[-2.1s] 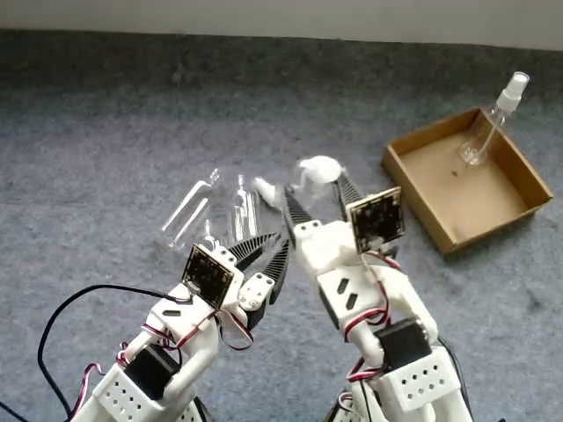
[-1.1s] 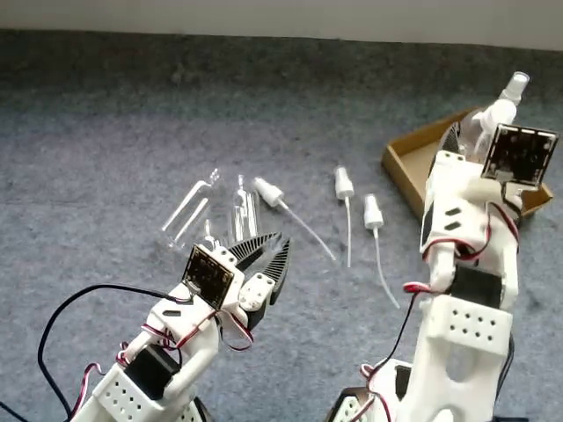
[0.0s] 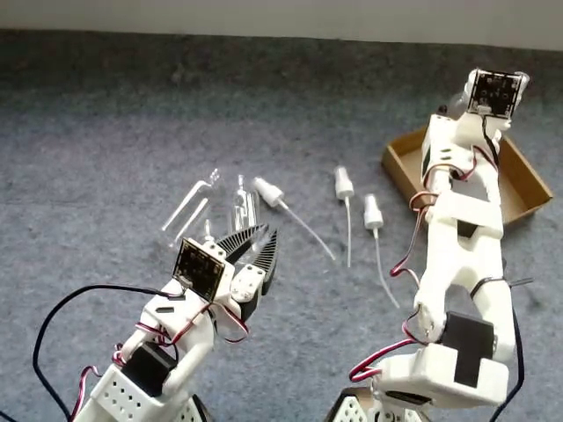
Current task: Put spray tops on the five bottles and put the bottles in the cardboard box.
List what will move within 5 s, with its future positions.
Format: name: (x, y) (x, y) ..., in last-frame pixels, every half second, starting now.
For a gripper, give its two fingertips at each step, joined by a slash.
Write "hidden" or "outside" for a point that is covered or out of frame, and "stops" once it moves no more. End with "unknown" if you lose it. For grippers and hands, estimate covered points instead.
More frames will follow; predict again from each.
clear bottle with white spray top: (468, 107) (463, 111) (458, 115) (453, 120) (446, 122) (443, 125) (444, 129) stops
left gripper: (267, 225)/(276, 229) (267, 225)/(276, 229) (267, 225)/(276, 229) (267, 225)/(276, 229) (267, 225)/(276, 229) (267, 225)/(276, 229) (267, 225)/(276, 229) (267, 225)/(276, 230) (267, 226)/(276, 231) (259, 223)/(269, 227) (232, 227)/(243, 230)
right gripper: (442, 106)/(489, 116) (440, 110)/(485, 119) (437, 113)/(480, 122) (434, 117)/(476, 126) (428, 121)/(469, 129) (423, 125)/(466, 133) (421, 131)/(469, 140) (420, 135)/(473, 143) (421, 137)/(478, 143) (430, 134)/(493, 141) (414, 143)/(483, 146)

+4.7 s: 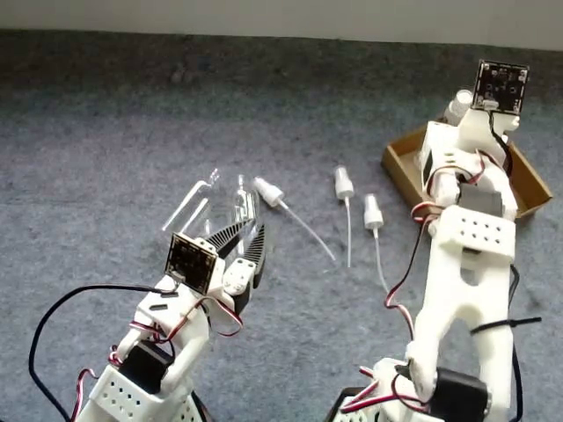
clear plastic bottle: (245, 222) (245, 222) (245, 222) (245, 222) (245, 222) (247, 225) (257, 244) stops
white spray top with tube: (289, 212) (289, 212) (289, 212) hidden (289, 212) (289, 212) (288, 226) stops
left gripper: (254, 220)/(264, 224) (217, 231)/(230, 234) (141, 244)/(156, 241) (137, 248)/(151, 244) (139, 242)/(152, 238) stops
right gripper: (435, 132)/(501, 140) (400, 151)/(471, 149) (304, 187)/(364, 167) (232, 186)/(280, 169) (224, 186)/(266, 170) (230, 193)/(269, 178) (244, 206)/(281, 192) (246, 184)/(285, 171) (244, 177)/(286, 163) (242, 196)/(284, 182) (240, 222)/(282, 207)

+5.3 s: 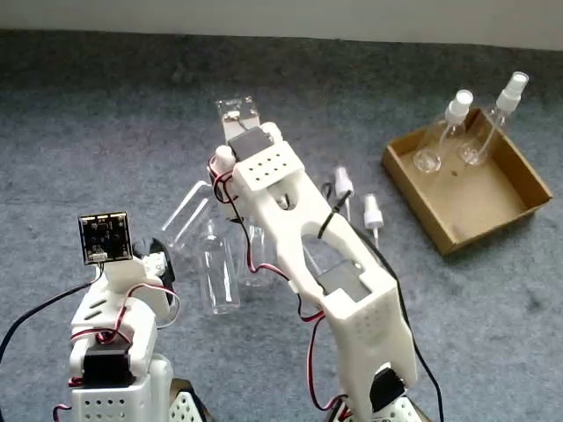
clear plastic bottle: (256, 244) (255, 245) (261, 252) (281, 230) (301, 207) (364, 246) (374, 295) (361, 300) (352, 305) (349, 308) (346, 302)
clear plastic bottle: (218, 268) (222, 267) (226, 266) (229, 266) stops
right gripper: (233, 222)/(277, 208) (233, 230)/(275, 217) (240, 240)/(275, 229) (259, 223)/(298, 209) (277, 207)/(320, 188) (344, 250)/(384, 229) (354, 297)/(390, 277) (341, 304)/(375, 282) (332, 309)/(364, 287) (329, 312)/(362, 290) (324, 309)/(359, 285)

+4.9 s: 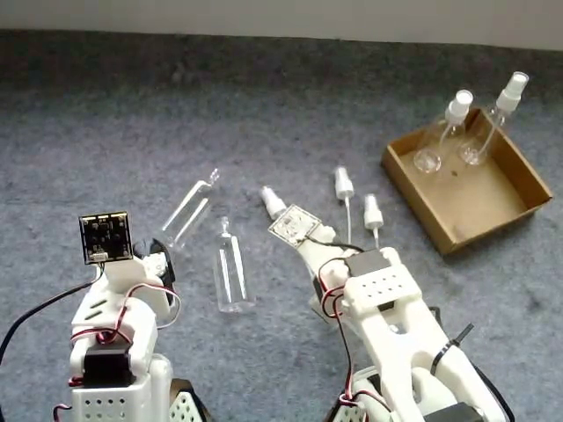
clear plastic bottle: (345, 308) (353, 279) (356, 260) (358, 245) (355, 242) (362, 241) (369, 240) (368, 242) (367, 243) (367, 243) (350, 238)
white spray top with tube: (288, 228) (288, 228) (288, 228) (288, 228) (288, 228) (288, 228) (288, 228) (288, 228) (282, 230) (282, 215) (275, 182)
left gripper: (141, 241)/(154, 237) (141, 241)/(154, 237) (141, 241)/(154, 237) (139, 229)/(152, 227) (144, 216)/(157, 216) (200, 212)/(217, 216) (250, 204)/(287, 209) (257, 200)/(294, 200) (262, 200)/(288, 197) (266, 184)/(284, 180) (265, 139)/(285, 137)
right gripper: (325, 315)/(357, 292) (324, 285)/(367, 260) (320, 255)/(370, 235) (327, 237)/(376, 226) (328, 234)/(376, 226) (337, 232)/(384, 228) (345, 229)/(391, 228) (343, 232)/(390, 230) (342, 233)/(389, 230) (342, 233)/(389, 230) (325, 227)/(372, 222)

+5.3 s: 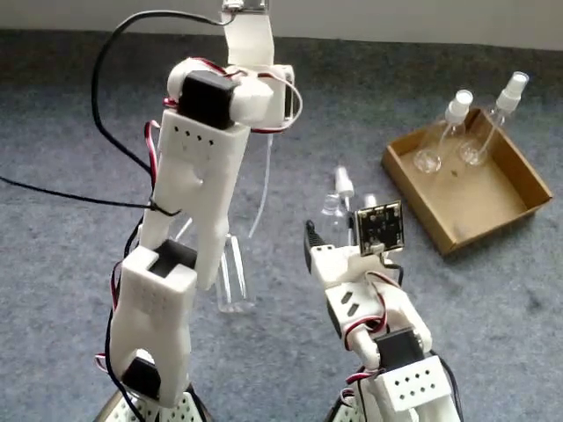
clear plastic bottle: (333, 233) (313, 215) (311, 216) (309, 217) (309, 218) (314, 219) (319, 219) (321, 218) (322, 217) (324, 217) (328, 217)
white spray top with tube: (266, 158) (233, 186) (254, 160) (276, 134) (294, 119) (302, 149) (310, 180) (313, 190) (315, 194) (317, 192) (320, 188)
left gripper: (262, 105)/(284, 105) (234, 114)/(262, 114) (246, 97)/(277, 97) (257, 80)/(292, 79) (269, 73)/(306, 73) (279, 111)/(312, 114) (290, 149)/(318, 155) (294, 158)/(321, 166) (296, 163)/(323, 171) (298, 160)/(325, 168) (300, 156)/(328, 163)
right gripper: (309, 221)/(355, 214) (288, 206)/(331, 193) (286, 208)/(328, 193) (285, 210)/(326, 193) (285, 212)/(325, 193) (289, 213)/(329, 193) (293, 214)/(334, 193) (295, 213)/(336, 192) (296, 212)/(337, 191) (297, 212)/(338, 190) (300, 209)/(339, 188)

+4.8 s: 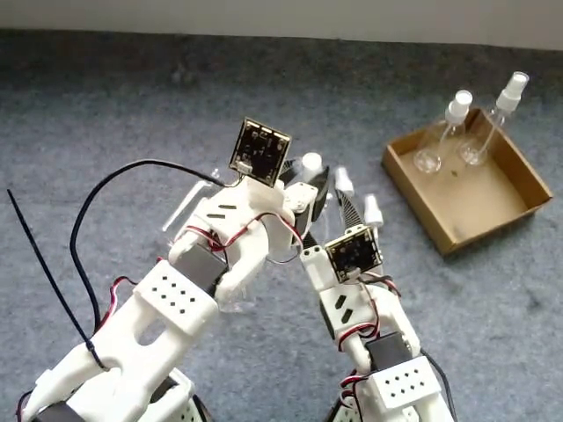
clear plastic bottle: (326, 216) (330, 217) (333, 218) (337, 215) (337, 215) (341, 214) stops
white spray top with tube: (320, 190) (320, 186) (320, 183) (324, 176) (323, 169) (325, 166) (325, 170) (325, 174) (329, 175) stops
left gripper: (301, 158)/(328, 166) (298, 152)/(328, 159) (296, 149)/(327, 154) (301, 139)/(333, 144) (300, 128)/(333, 135) (303, 126)/(335, 131) (304, 130)/(334, 134) (303, 135)/(333, 140) (306, 138)/(339, 146) (301, 147)/(351, 163) (296, 156)/(362, 179)
right gripper: (299, 211)/(339, 190) (301, 207)/(340, 185) (302, 203)/(341, 180) (304, 200)/(346, 177) (304, 200)/(346, 177) (308, 200)/(353, 176) stops

